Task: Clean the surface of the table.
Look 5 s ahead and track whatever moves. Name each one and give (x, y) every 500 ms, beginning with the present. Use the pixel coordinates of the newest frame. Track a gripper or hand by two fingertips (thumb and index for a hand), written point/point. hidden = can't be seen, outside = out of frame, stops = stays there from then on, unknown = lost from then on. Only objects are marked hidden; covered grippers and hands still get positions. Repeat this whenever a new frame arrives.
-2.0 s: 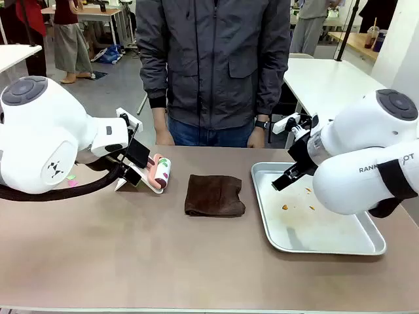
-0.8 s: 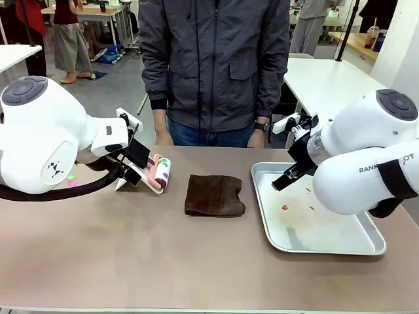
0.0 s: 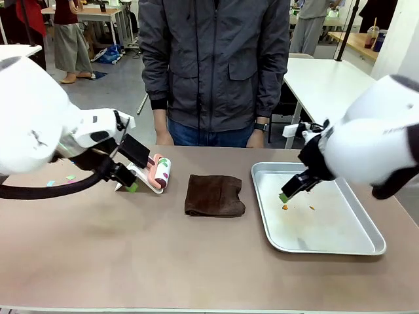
robot's left gripper: (134, 190)/(111, 180) (100, 187)/(77, 190) (46, 137)/(37, 163) outside outside outside (60, 108)/(48, 134) (101, 119)/(80, 135) (116, 138)/(94, 150) (119, 139)/(96, 152) (122, 137)/(101, 151)
robot's right gripper: (304, 189)/(282, 198) (322, 185)/(310, 171) (359, 182)/(362, 151) (393, 186)/(401, 154) (394, 188)/(402, 156) (387, 181)/(387, 151) (323, 158)/(306, 135) (263, 169)/(237, 156) (240, 196)/(211, 185) (241, 200)/(212, 189) (257, 190)/(228, 181)

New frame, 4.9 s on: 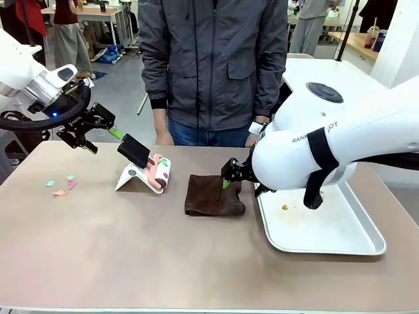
lint roller with black grip: (148, 163) (148, 163) (148, 163) (148, 163) (148, 163) (148, 163) (148, 162) (149, 159) (147, 145) (133, 136) (103, 138)
brown cloth: (214, 196) (214, 196) (214, 196) (214, 196) (214, 196) (214, 196) (214, 196) (214, 196) (204, 192) (210, 174) (242, 163)
robot's left gripper: (121, 138)/(99, 151) (128, 135)/(109, 153) (136, 139)/(118, 157) (138, 139)/(121, 157) (139, 140)/(122, 158) (136, 148)/(131, 154) (137, 146)/(133, 151) (137, 146)/(133, 150) (134, 133)/(131, 139) (112, 126)/(111, 133) (70, 127)/(73, 135)
robot's right gripper: (254, 195)/(225, 186) (242, 181)/(214, 174) (238, 190)/(210, 185) (239, 194)/(211, 190) (240, 194)/(212, 191) (230, 197)/(225, 196) (230, 196)/(221, 195) (226, 195)/(224, 195) (215, 186)/(213, 185) (211, 162)/(210, 159) (248, 154)/(248, 151)

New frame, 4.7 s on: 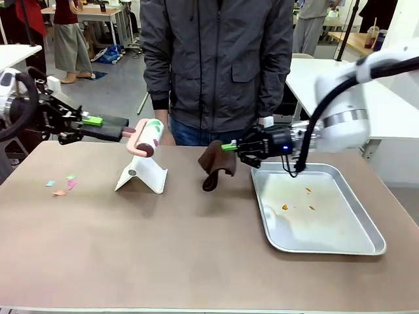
lint roller with black grip: (124, 133) (89, 140) (54, 147) (18, 154) (16, 154) (16, 154) (16, 154) (16, 154) (16, 154) (13, 159) (9, 170)
brown cloth: (217, 163) (259, 162) (302, 162) (345, 161) stops
hand on the left: (174, 149)/(168, 156) (173, 149)/(168, 156) (173, 150)/(167, 156) (172, 150)/(166, 156) (172, 149)/(166, 156) (171, 149)/(165, 156) (151, 138)/(144, 142) (104, 136)/(83, 147) (106, 138)/(84, 149) (107, 139)/(86, 150) (108, 139)/(88, 150)
robot's left gripper: (100, 123)/(101, 130) (50, 134)/(53, 142) outside outside outside outside outside outside outside outside outside
robot's right gripper: (224, 153)/(223, 150) (266, 155)/(267, 152) (321, 142)/(321, 139) (354, 149)/(354, 146) stops

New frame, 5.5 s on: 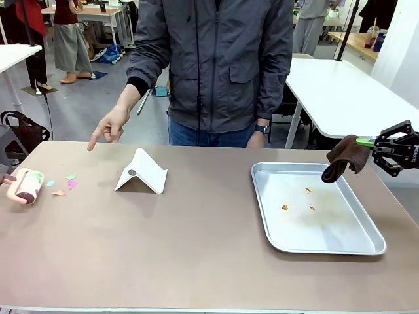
lint roller with black grip: (11, 181) (18, 182) (30, 183) (43, 181) (54, 177) (45, 160) (35, 143) (7, 142) (3, 145) (5, 146) (14, 152)
blue paper scrap: (50, 183) (50, 183) hidden hidden (88, 170) (80, 154) (73, 138) (38, 131) (33, 132) (37, 133) (49, 143)
hand on the left: (109, 139)/(89, 150) (108, 139)/(88, 150) (146, 132)/(143, 138) (152, 149)/(147, 156) (148, 156)/(142, 163) (153, 152)/(147, 159) (158, 148)/(153, 154) (172, 149)/(166, 156) stops
hand on the right: (247, 154)/(251, 161) (245, 153)/(249, 160) (235, 152)/(240, 159) (232, 152)/(236, 159) (233, 157)/(237, 164) (232, 153)/(237, 161) (231, 149)/(236, 157) (243, 152)/(247, 159) stops
robot's left gripper: outside outside outside (17, 173)/(14, 178) (38, 170)/(34, 176) (44, 165)/(41, 171) (3, 136)/(3, 143) outside outside outside outside

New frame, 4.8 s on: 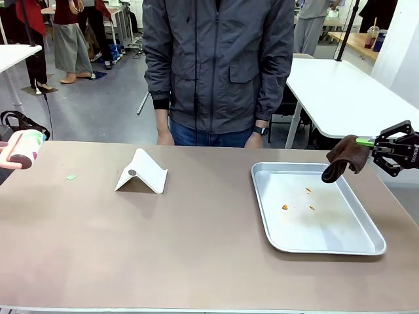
lint roller with black grip: (9, 148) (22, 157) (24, 162) (25, 166) (31, 168) (44, 166) (50, 155) (41, 133) (13, 139) (4, 161) (4, 170)
blue paper scrap: (44, 137) (56, 151) (55, 157) (53, 159) hidden hidden hidden (69, 111) (36, 117) (24, 138) (24, 147)
robot's left gripper: outside outside outside outside (3, 161)/(2, 166) (19, 160)/(18, 165) (39, 156)/(37, 161) (33, 130)/(33, 135) outside outside outside

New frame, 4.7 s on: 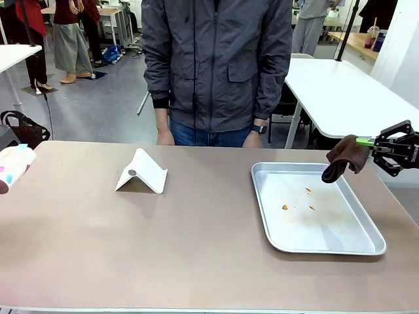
brown cloth: (346, 158) (346, 158) (346, 158) (342, 165) (337, 174) (338, 178) (338, 186) (326, 191) (312, 197) (297, 202) (287, 205)
robot's right gripper: (354, 146)/(355, 143) (354, 146)/(355, 143) (354, 146)/(355, 143) (352, 149)/(352, 146) (341, 164)/(339, 162) (342, 172)/(340, 171) (344, 178)/(342, 178) (324, 190)/(322, 190) (306, 199)/(304, 198) (288, 203)/(286, 203) (275, 207)/(274, 206)

